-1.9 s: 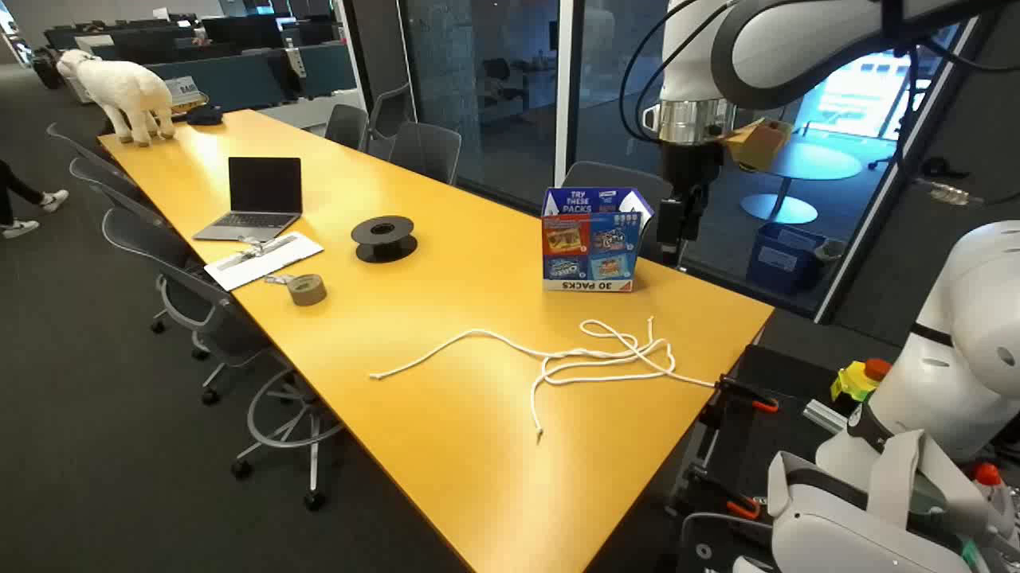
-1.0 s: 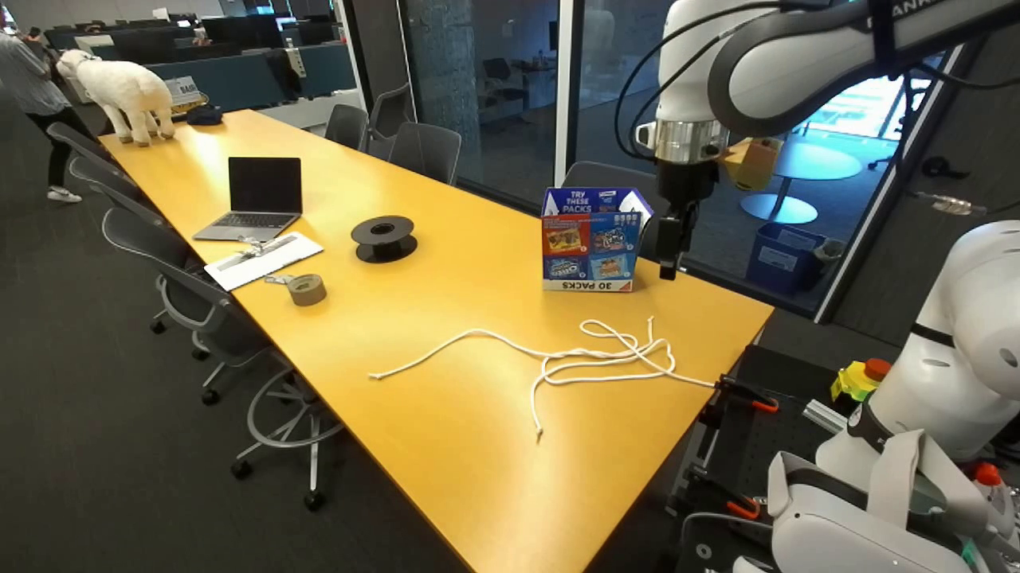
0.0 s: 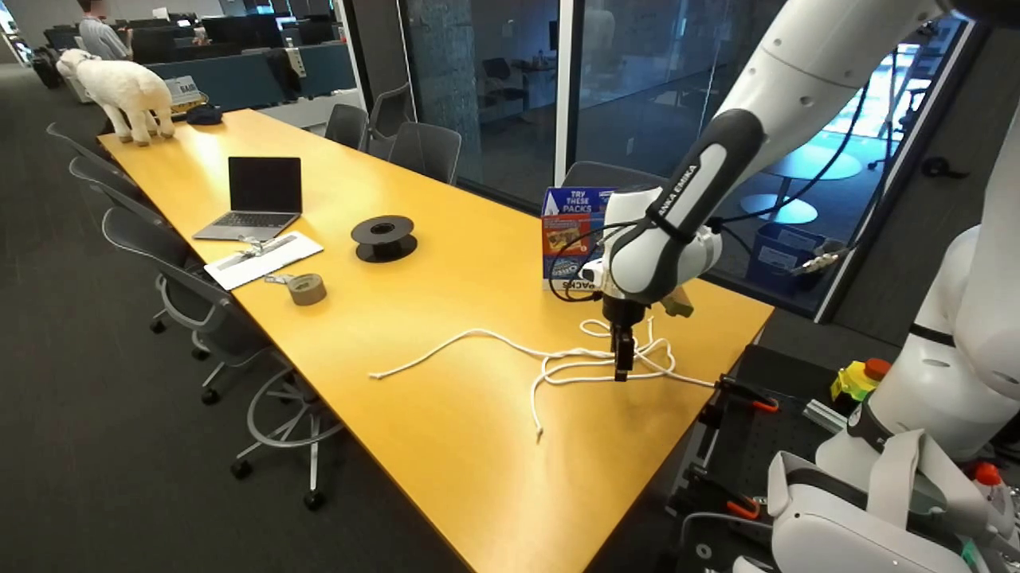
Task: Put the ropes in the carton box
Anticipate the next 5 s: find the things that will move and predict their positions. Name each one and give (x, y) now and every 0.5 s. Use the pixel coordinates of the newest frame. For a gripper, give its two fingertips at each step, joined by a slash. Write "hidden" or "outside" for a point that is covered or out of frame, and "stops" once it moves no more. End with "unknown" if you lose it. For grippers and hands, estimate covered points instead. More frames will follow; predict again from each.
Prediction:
gripper: (617, 351)/(622, 379) (599, 362)/(604, 385) (590, 353)/(597, 375) (586, 344)/(594, 367) (592, 336)/(598, 360) (595, 341)/(601, 365) (593, 339)/(600, 364) (596, 342)/(603, 367) (596, 343)/(603, 368) (596, 344)/(602, 367) (595, 348)/(597, 357)

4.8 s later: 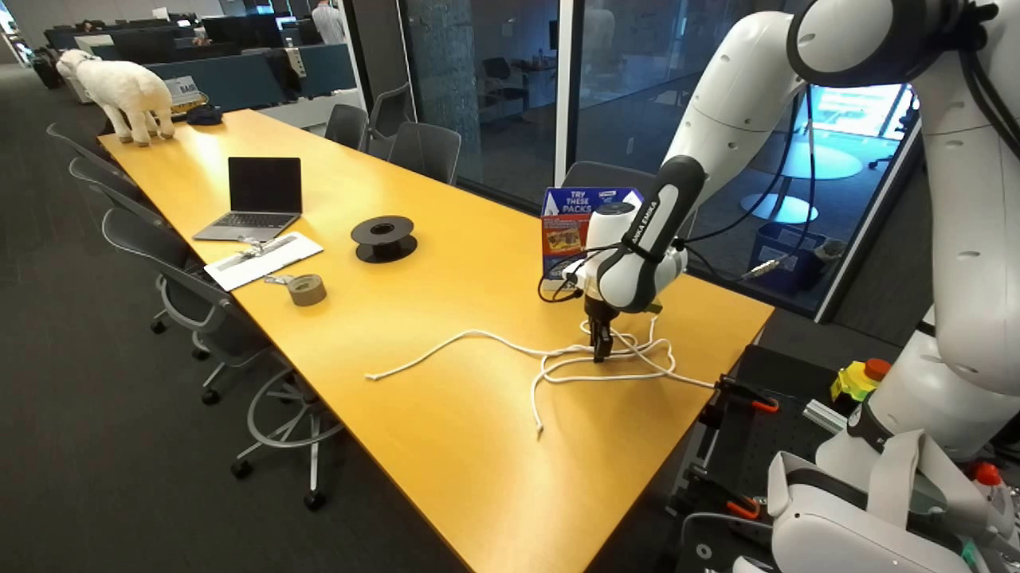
white rope: (521, 345) (512, 341) (504, 337) (493, 320) (497, 275) (519, 219) (544, 177) (559, 149) (575, 149) (587, 141) (586, 116)
white rope: (609, 369) (598, 363) (588, 356) (564, 332) (543, 286) (546, 231) (558, 190) (573, 165) (588, 163) (600, 156) (601, 129)
gripper: (594, 346)/(599, 361) (595, 351)/(596, 353) (580, 333)/(579, 336) (547, 286)/(546, 288) (529, 204)/(527, 206) (540, 133)/(537, 134) (571, 87)/(567, 88) (590, 55)/(587, 55) (604, 48)/(600, 47) (627, 48)/(624, 47) (625, 5)/(622, 4)

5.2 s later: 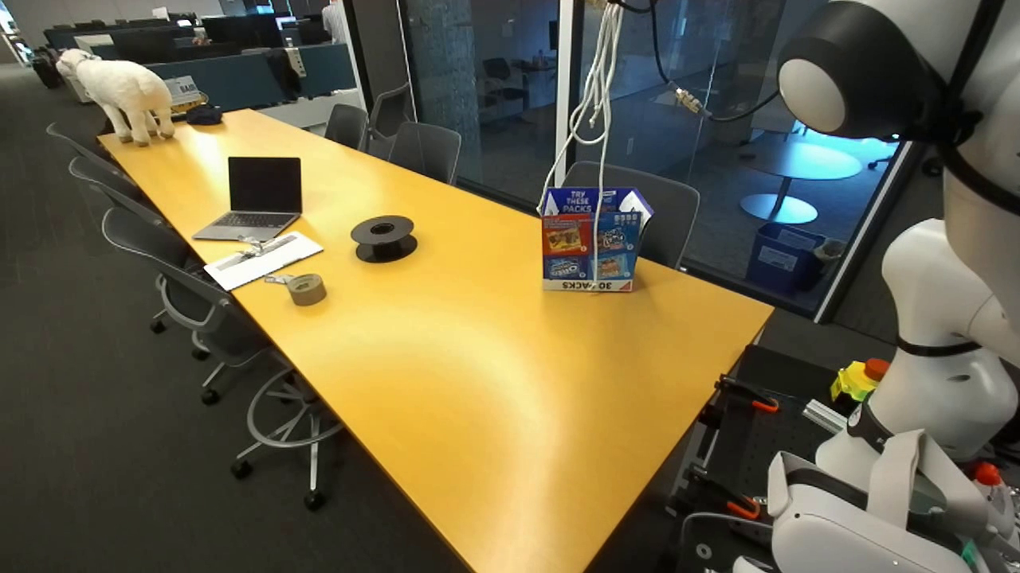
white rope: (583, 105) (581, 92) (586, 84) (594, 83) (598, 89) (596, 101) (593, 113) (594, 143) (596, 173) (598, 189) (601, 197)
white rope: (599, 116) (595, 103) (599, 95) (606, 92) (608, 97) (604, 110) (601, 123) (605, 156) (609, 189) (610, 212) (609, 228)
gripper: outside outside outside outside outside outside (621, 5)/(619, 4) (605, 52)/(603, 51) (610, 92)/(608, 92) (625, 134)/(623, 133) (629, 147)/(627, 146)

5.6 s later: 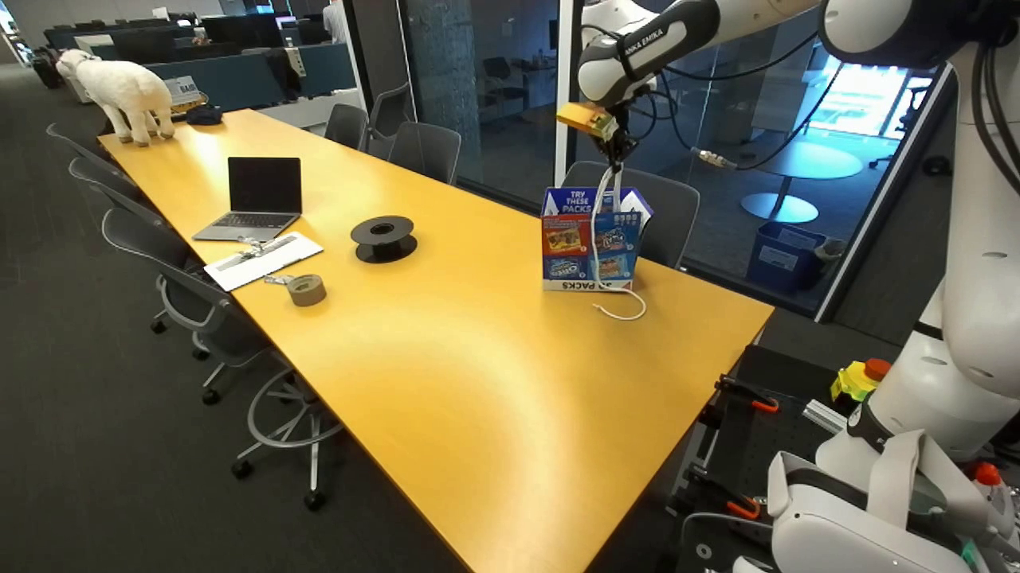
gripper: (618, 169)/(617, 169) (617, 187)/(615, 186) (620, 192)/(614, 189) (621, 192)/(597, 184) (640, 228)/(600, 225) (668, 267)/(625, 268) (671, 298)/(631, 292) (671, 319)/(635, 305) (659, 323)/(625, 310) (661, 315)/(627, 304) (666, 315)/(632, 305)

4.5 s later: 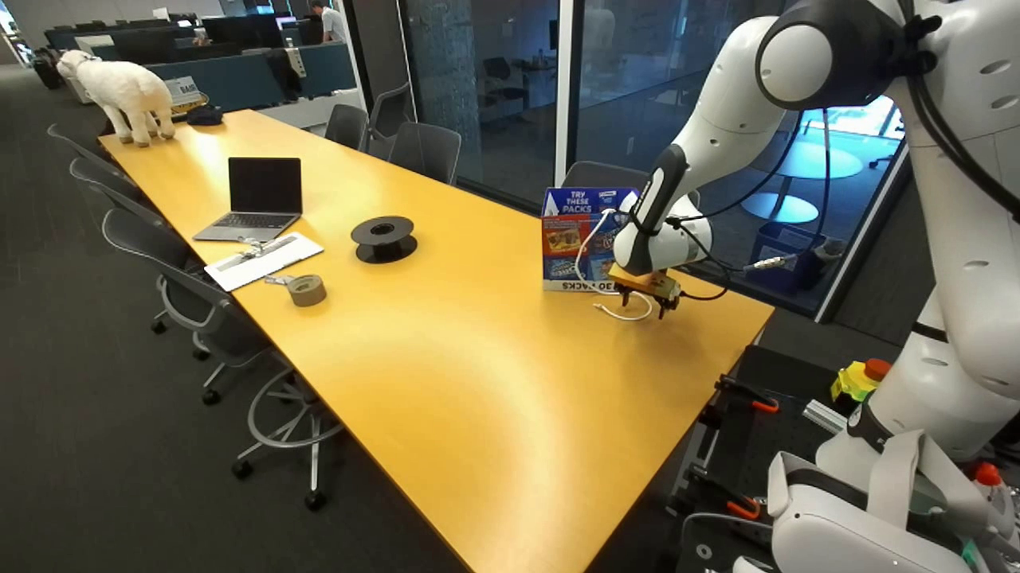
white rope: (601, 264) (601, 264) (601, 264) (601, 264) (600, 264) (596, 264) (587, 262) (576, 251) (572, 230) (570, 195) (570, 176)
gripper: (661, 315)/(627, 304) (666, 315)/(632, 305) (669, 318)/(635, 307) (665, 319)/(637, 310) (651, 315)/(642, 313) (646, 314)/(645, 314) (614, 294)/(612, 293) (567, 242)/(566, 241) (563, 167)/(562, 166) (575, 86)/(574, 85) (558, 39)/(557, 37)

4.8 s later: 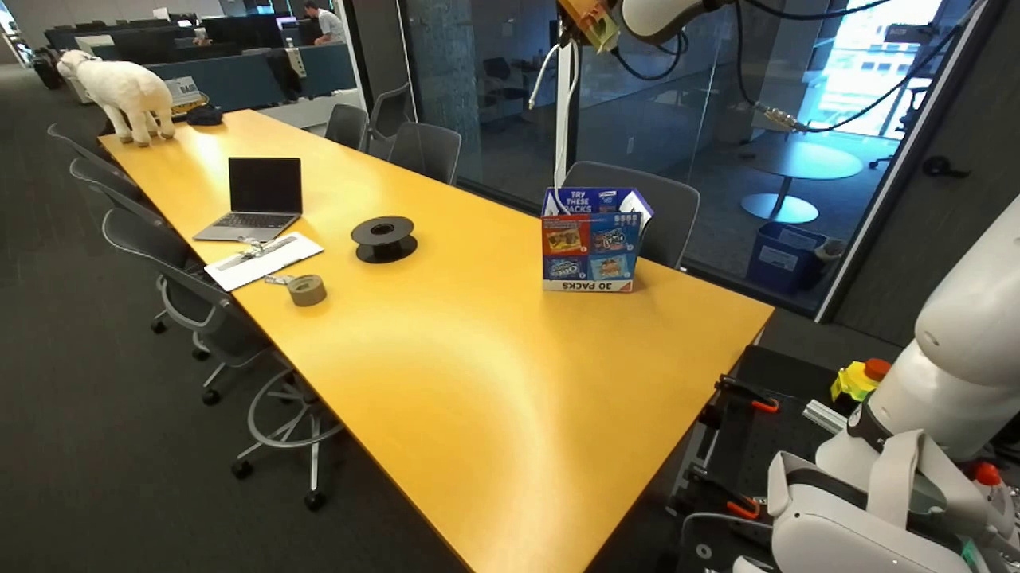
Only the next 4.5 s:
white rope: (567, 166) (573, 191) (581, 214) hidden hidden hidden hidden hidden hidden hidden
gripper: (564, 42)/(562, 40) (564, 81)/(563, 80) (588, 137)/(586, 136) (603, 158)/(598, 156) (616, 179)/(590, 175) (629, 183)/(590, 184) (671, 178)/(631, 186) (712, 197)/(680, 210) (730, 209)/(719, 227) (714, 219)/(722, 240)

